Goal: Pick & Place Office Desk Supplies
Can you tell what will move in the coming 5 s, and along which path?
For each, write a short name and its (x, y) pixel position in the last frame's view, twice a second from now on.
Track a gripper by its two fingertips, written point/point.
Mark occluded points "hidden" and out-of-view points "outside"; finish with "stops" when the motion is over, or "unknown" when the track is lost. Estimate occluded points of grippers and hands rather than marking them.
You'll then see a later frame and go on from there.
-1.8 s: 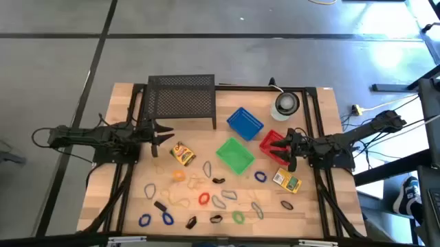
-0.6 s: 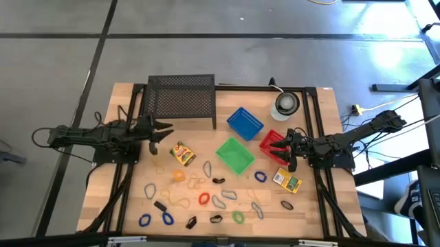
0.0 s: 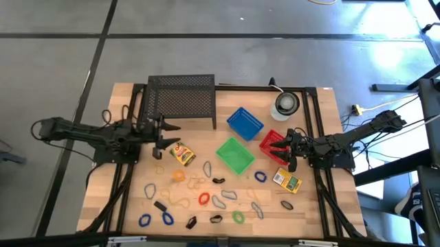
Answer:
yellow crayon box: (182, 154) (182, 154) (182, 154) (182, 154) (182, 154) (182, 153) (182, 151) (194, 157) (209, 162) (220, 161) (223, 157)
grey hair tie: (207, 169) (207, 169) (207, 169) (207, 169) (207, 169) (207, 169) (207, 169) (207, 169) (210, 176) (214, 188) (214, 188)
robot's left gripper: (183, 130)/(183, 140) (200, 143)/(200, 153) (199, 160)/(200, 169) (193, 165)/(194, 174) (191, 160)/(192, 167) (189, 158)/(191, 164) (188, 158)/(189, 160) (195, 164)/(195, 164) (212, 166)/(212, 166) (220, 161)/(220, 161) (223, 158)/(223, 158)
robot's right gripper: (270, 152)/(270, 145) (270, 152)/(270, 145) (270, 152)/(270, 145) (269, 151)/(270, 144) (269, 150)/(270, 144) (269, 150)/(270, 144) (269, 150)/(270, 144) (269, 150)/(270, 144) (270, 150)/(270, 143) (273, 148)/(272, 141) (260, 153)/(259, 145)

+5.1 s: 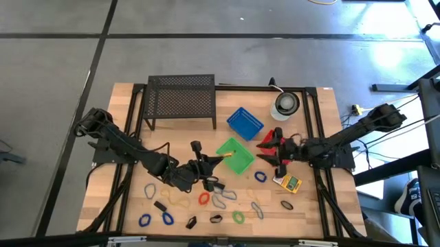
yellow crayon box: (223, 156) (225, 169) (227, 172) (228, 171) (229, 169) (230, 166) (237, 158) (258, 146) (274, 144) hidden hidden
robot's left gripper: (223, 158)/(223, 158) (224, 170)/(224, 170) (225, 171)/(225, 171) (226, 170)/(226, 171) (227, 171)/(227, 171) (227, 170)/(227, 171) (224, 164)/(226, 172) (222, 163)/(224, 173) stops
robot's right gripper: (255, 155)/(255, 147) (238, 173)/(236, 164) (228, 178)/(226, 169) (228, 178)/(227, 169) (226, 167)/(226, 161) (226, 168)/(226, 167) (232, 164)/(232, 162) (270, 147)/(271, 146) (282, 151)/(283, 150) (285, 147)/(286, 146) (284, 148)/(288, 144)

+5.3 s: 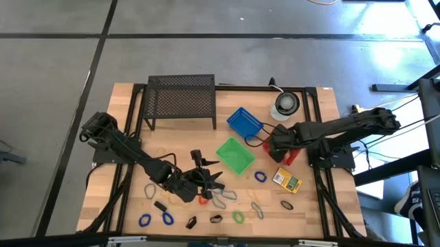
yellow crayon box with barcode: (287, 180) (287, 180) (287, 180) (287, 180) (287, 180) (284, 179) (282, 177) stops
robot's left gripper: (220, 162)/(222, 171) (218, 150)/(220, 159) (219, 149)/(221, 158) (220, 144)/(222, 153) stops
robot's right gripper: (278, 146)/(284, 141) (277, 173)/(283, 170) (293, 196)/(300, 195) (296, 192)/(303, 191) (295, 190)/(302, 190) (288, 189)/(295, 189) (286, 186)/(292, 186) (286, 183)/(292, 182) (287, 183)/(293, 183) (286, 182)/(291, 182) (289, 183)/(289, 183)

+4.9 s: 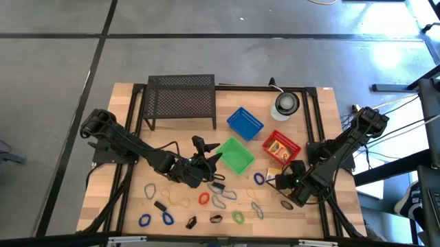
yellow crayon box with barcode: (280, 176) (282, 175) (278, 159) (278, 144) (280, 140) (279, 143) (280, 145) (281, 146) stops
robot's left gripper: (220, 144)/(222, 152) (220, 144)/(222, 152) (218, 140)/(220, 148) (210, 131)/(215, 138) (210, 132)/(214, 138) (210, 132)/(214, 138) (210, 132)/(214, 138) (210, 132)/(214, 138) (211, 129)/(216, 136) (227, 156)/(229, 165) (224, 162)/(225, 172)
robot's right gripper: (288, 182)/(288, 182) (287, 181)/(287, 181) (279, 165)/(279, 165) (283, 143)/(283, 143) (282, 146)/(282, 146) (280, 148)/(280, 148) (282, 153)/(284, 153) (285, 154)/(291, 153) (287, 154)/(293, 153) (267, 151)/(271, 149) (257, 166)/(260, 162)

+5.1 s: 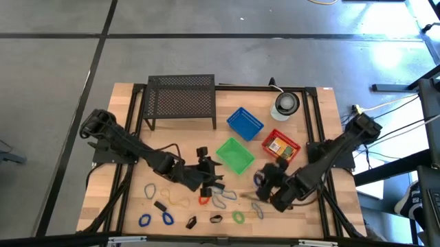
robot's left gripper: (222, 166)/(223, 175) (219, 169)/(220, 179) (219, 169)/(220, 179) (219, 169)/(220, 179) (219, 168)/(220, 178) (219, 156)/(221, 166) (209, 134)/(214, 143) (204, 128)/(208, 136) (201, 125)/(205, 133) stops
robot's right gripper: (256, 176)/(259, 172) (259, 185)/(261, 180) (256, 184)/(260, 177) (255, 181)/(259, 176) (257, 178)/(258, 177) (255, 151)/(256, 150) (252, 124)/(253, 123) (247, 121)/(247, 121) (246, 122)/(247, 122) (245, 127)/(246, 127) (243, 128)/(247, 126)

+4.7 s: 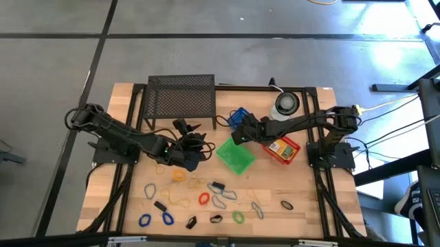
black hair tie: (287, 205) (287, 205) (287, 205) hidden hidden hidden hidden hidden hidden hidden (250, 178)
robot's left gripper: (201, 125)/(205, 133) (201, 125)/(205, 133) (202, 127)/(206, 135) (206, 135)/(210, 144) (208, 137)/(211, 146) stops
robot's right gripper: (244, 128)/(246, 126) (242, 130)/(247, 127) (244, 166)/(246, 163) (254, 201)/(256, 198) (282, 212)/(284, 209) (283, 204)/(285, 201) (283, 204)/(285, 202) (283, 204)/(286, 202) (283, 204)/(285, 202) (278, 199)/(278, 199) (251, 179)/(251, 179)

